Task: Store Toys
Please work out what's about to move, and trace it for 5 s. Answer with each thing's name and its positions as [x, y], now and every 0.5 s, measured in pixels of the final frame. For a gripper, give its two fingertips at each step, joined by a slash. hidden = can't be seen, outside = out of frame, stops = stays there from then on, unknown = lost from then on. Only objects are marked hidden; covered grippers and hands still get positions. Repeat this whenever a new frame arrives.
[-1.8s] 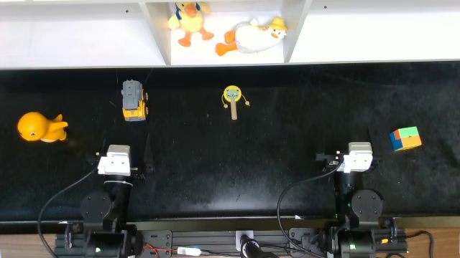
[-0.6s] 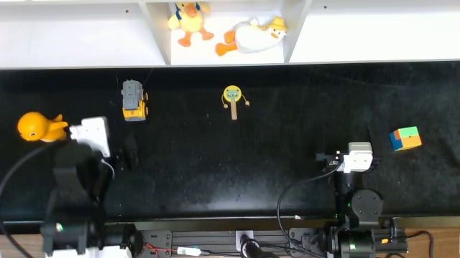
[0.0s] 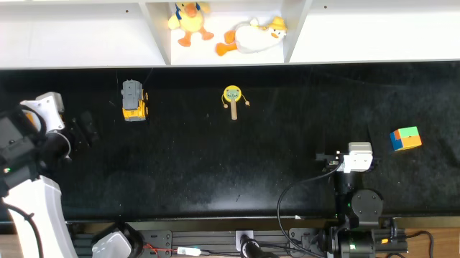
orange toy dinosaur: [42, 128] [42, 128] [42, 128] [42, 127] [42, 127] [42, 126] [46, 103] [50, 73] [48, 61] [44, 54] [43, 49]
robot's left gripper: [66, 130]/[100, 117] [51, 142]/[86, 125] [15, 163]/[49, 140] [2, 152]/[40, 135] [15, 129]/[52, 121] [33, 127]/[35, 126] [27, 88]/[30, 87] [41, 70]/[43, 69] [28, 56]/[30, 55] [35, 52]/[37, 52] [36, 47]/[38, 46]

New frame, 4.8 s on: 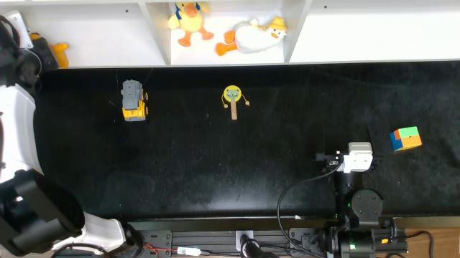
grey and yellow toy truck: [134, 101] [134, 101] [134, 101] [134, 101] [134, 101] [134, 101] [134, 101] [133, 100] [132, 100] [127, 106] [129, 85]
robot's left gripper: [37, 49]/[39, 48] [34, 48]/[40, 45] [23, 48]/[48, 39] [25, 48]/[61, 36] [24, 60]/[60, 46] [37, 85]/[74, 71] [111, 112]/[145, 105] [118, 114]/[146, 109] [121, 106]/[136, 103] [116, 115]/[132, 112] [119, 96]/[135, 94]

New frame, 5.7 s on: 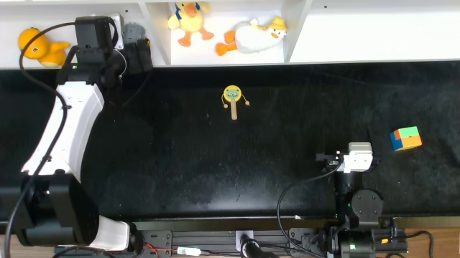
robot's left gripper: [114, 56]/[148, 50] [99, 115]/[137, 109] [99, 124]/[140, 123] [110, 132]/[149, 134] stops
robot's right gripper: [324, 128]/[367, 128] [324, 128]/[367, 128] [324, 128]/[367, 128] [324, 128]/[367, 128] [325, 128]/[367, 128] [292, 140]/[327, 137] [234, 130]/[267, 128] [221, 115]/[247, 114] [230, 115]/[243, 115] [237, 113]/[245, 113] [239, 112]/[243, 113]

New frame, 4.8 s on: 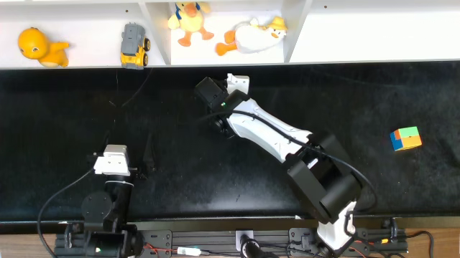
yellow rattle drum: hidden [236, 95] hidden hidden hidden [317, 33] [315, 34] stops
robot's right gripper: [237, 113]/[247, 113] [238, 114]/[242, 114] [279, 129]/[284, 130] [344, 97]/[348, 97] [327, 62]/[332, 61] [318, 49]/[324, 48] [307, 66]/[336, 61] [340, 149]/[379, 160] [342, 144]/[381, 158] [369, 130]/[410, 138] [404, 149]/[445, 153]

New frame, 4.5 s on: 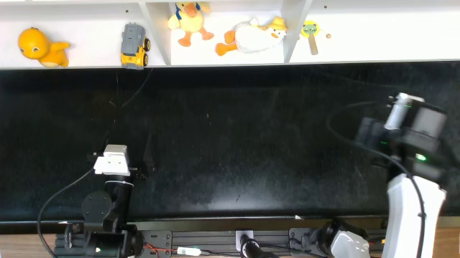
multicoloured puzzle cube: hidden hidden [406, 138] [406, 138] [406, 138] [390, 120] [392, 84] [403, 53] [391, 47] [386, 44] [386, 44]
robot's right gripper: [369, 130]/[410, 138] [404, 149]/[445, 153] [398, 144]/[436, 143] [396, 143]/[425, 142] [402, 142]/[419, 142] [375, 121]/[393, 119] [396, 78]/[417, 77] [394, 53]/[413, 53] [378, 48]/[407, 47] [370, 76]/[411, 77] [329, 119]/[369, 122]

